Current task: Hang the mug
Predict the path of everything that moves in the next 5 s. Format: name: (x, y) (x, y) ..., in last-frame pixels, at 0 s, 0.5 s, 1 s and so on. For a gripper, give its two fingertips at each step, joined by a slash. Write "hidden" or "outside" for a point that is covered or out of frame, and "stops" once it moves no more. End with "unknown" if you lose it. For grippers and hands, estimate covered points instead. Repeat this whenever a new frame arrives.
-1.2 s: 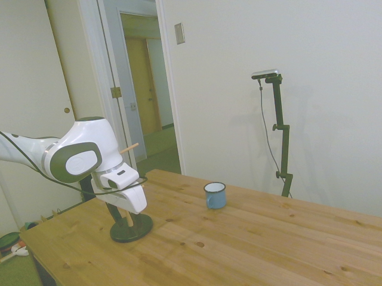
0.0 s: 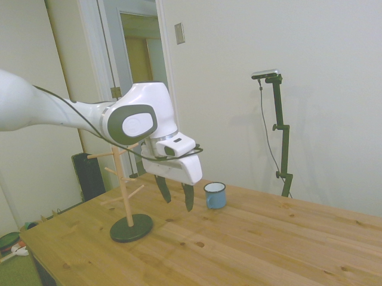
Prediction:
gripper: (188, 211)/(169, 203) (217, 188)/(195, 186) (242, 183)/(219, 182) (238, 179)/(217, 179) (242, 181)/(221, 181) (238, 184)/(219, 184) (237, 191)/(219, 190) (235, 191)/(217, 191) (232, 191)/(218, 191) (229, 192)/(222, 191) (225, 191)/(224, 191)

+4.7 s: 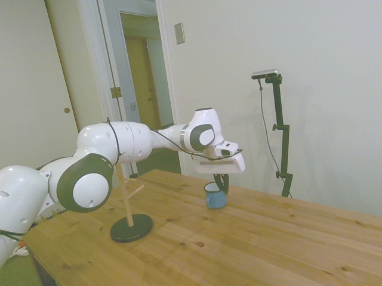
blue enamel mug: (215, 195) (217, 194) (213, 192) (192, 185) (165, 182) (157, 180) (149, 174) (144, 173) (139, 172) (135, 175) (126, 191)
gripper: (227, 192)/(223, 192) (224, 186)/(223, 186) (218, 184)/(218, 184) (196, 177)/(196, 177) (170, 172)/(169, 172) (165, 173)/(165, 173) (156, 165)/(156, 165) (151, 163)/(151, 163) (145, 163)/(145, 163) (144, 166)/(143, 166) (146, 167)/(146, 167)

